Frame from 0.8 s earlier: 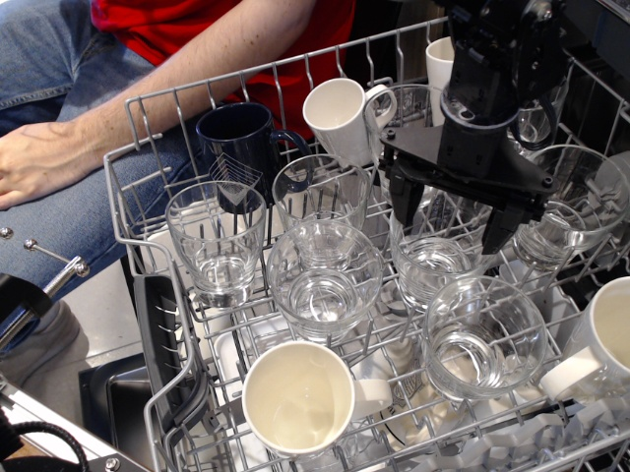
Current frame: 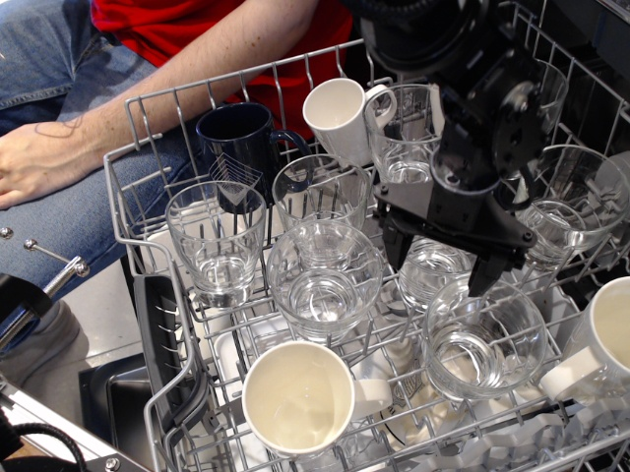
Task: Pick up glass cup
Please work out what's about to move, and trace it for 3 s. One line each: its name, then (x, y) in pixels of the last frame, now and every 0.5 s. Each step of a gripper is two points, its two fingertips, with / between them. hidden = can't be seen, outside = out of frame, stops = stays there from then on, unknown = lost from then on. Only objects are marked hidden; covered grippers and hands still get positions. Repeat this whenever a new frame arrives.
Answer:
clear glass cup: (483, 338) (483, 338) (483, 338) (483, 338) (490, 338) (488, 335) (509, 304)
black robot gripper: (396, 270)/(474, 296) (399, 293)/(472, 314) (397, 306)/(468, 324) (404, 325)/(457, 339) (420, 332)/(448, 338) (424, 327)/(444, 330) (434, 287)/(457, 290)

